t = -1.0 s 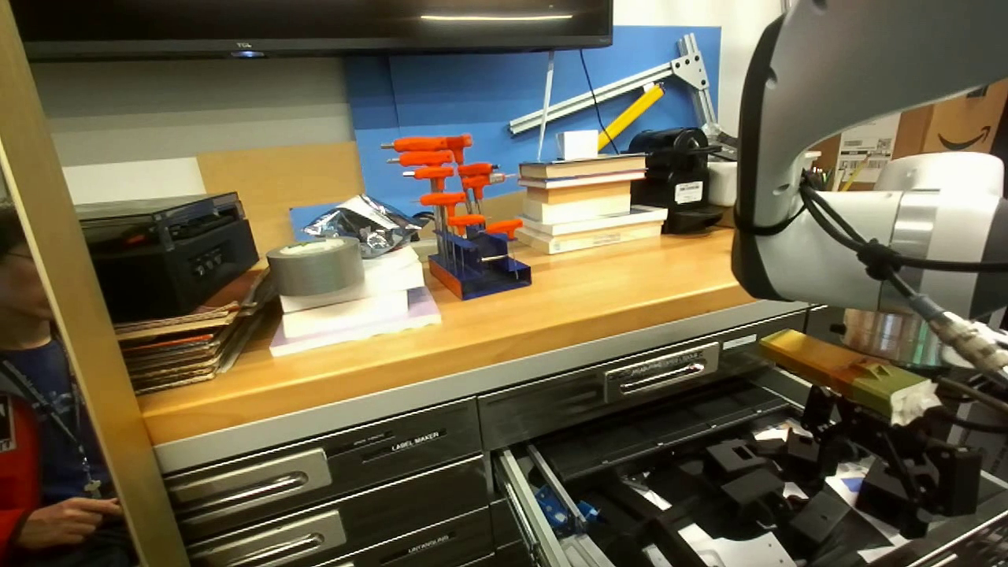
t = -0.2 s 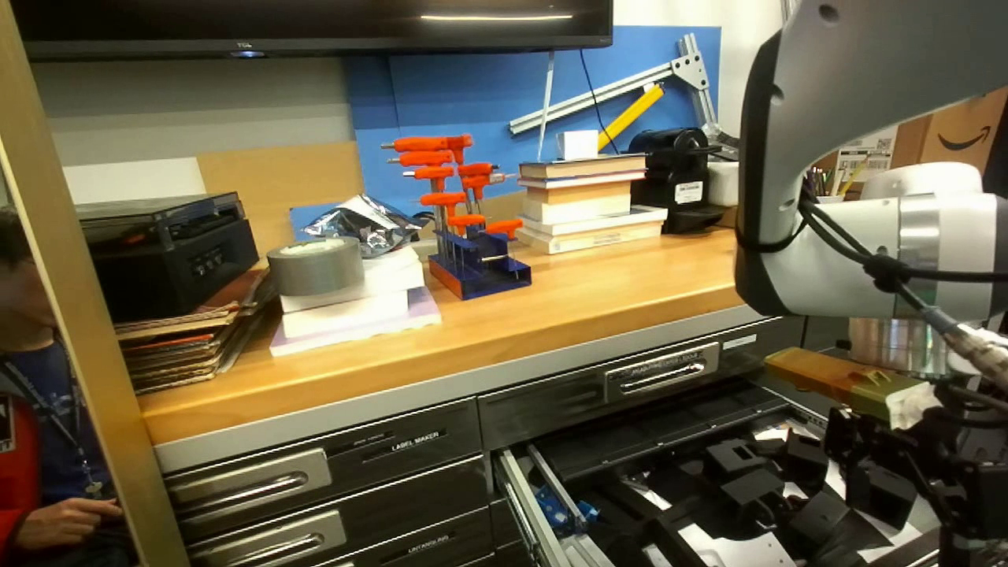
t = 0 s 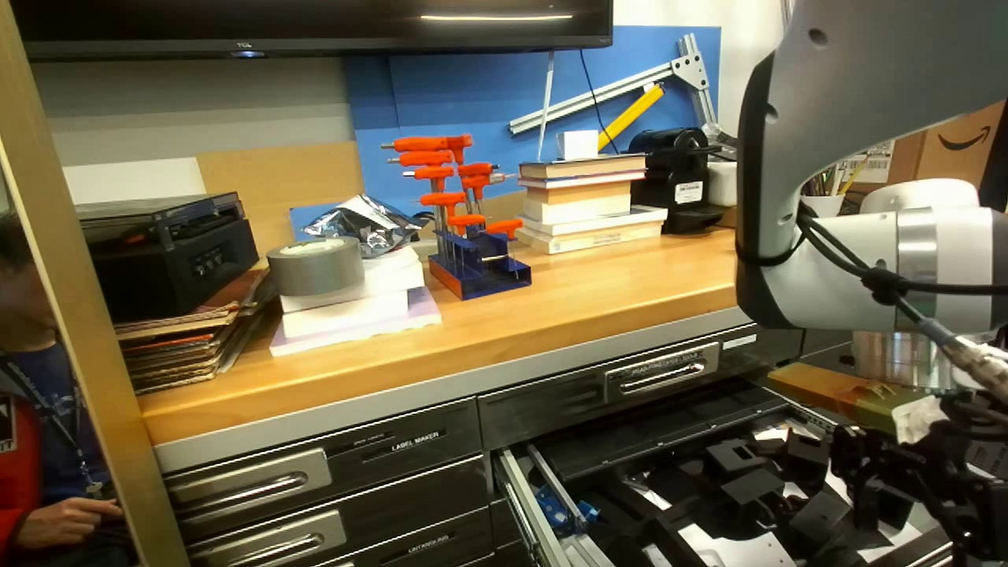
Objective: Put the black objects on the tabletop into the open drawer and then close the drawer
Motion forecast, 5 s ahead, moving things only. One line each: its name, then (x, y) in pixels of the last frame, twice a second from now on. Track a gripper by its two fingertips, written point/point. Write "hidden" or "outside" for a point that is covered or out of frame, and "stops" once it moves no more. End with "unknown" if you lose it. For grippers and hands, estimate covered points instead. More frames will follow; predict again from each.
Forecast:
black metal drawer: (756, 512) (756, 512) (708, 501) (660, 486) (641, 477) (640, 477) (639, 477) (638, 476) (629, 471) (621, 467) (613, 460)
gripper: outside/(870, 532) outside/(848, 550) outside/(780, 511) (782, 520)/(723, 464) (777, 495)/(720, 442) (837, 488)/(767, 431) (909, 529)/(819, 474) (928, 553)/(825, 506) (887, 565)/(789, 529) (799, 559)/(723, 519) (729, 520)/(669, 481)

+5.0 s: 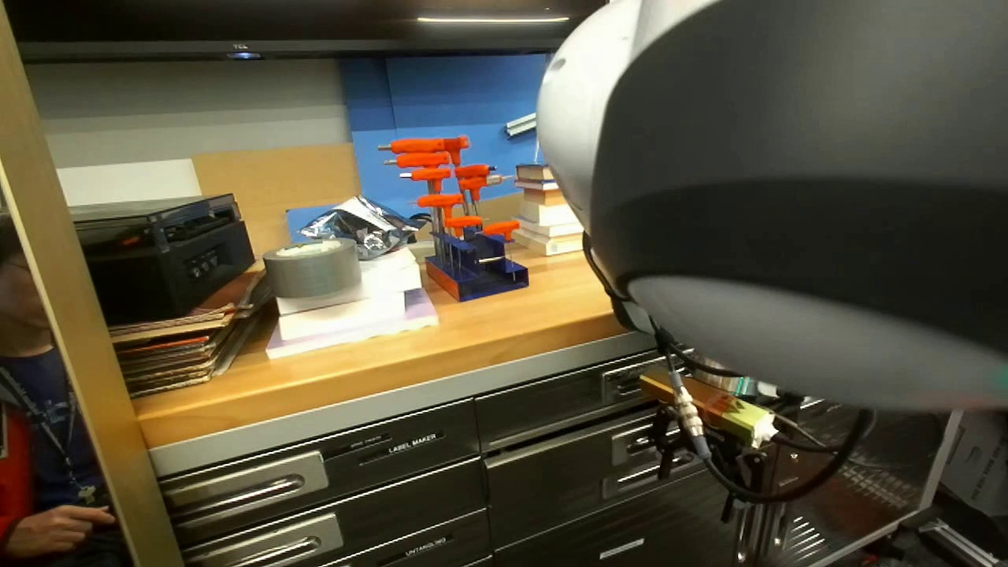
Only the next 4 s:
black metal drawer: (613, 460) (611, 455) (611, 455) (579, 511) (594, 496) stops
gripper: (729, 520)/(669, 481) (718, 507)/(658, 473) (754, 456)/(685, 430) (844, 394)/(757, 382) (896, 339)/(802, 346) (957, 282)/(879, 311) (928, 278)/(864, 296) (886, 287)/(830, 298) (882, 293)/(829, 303)

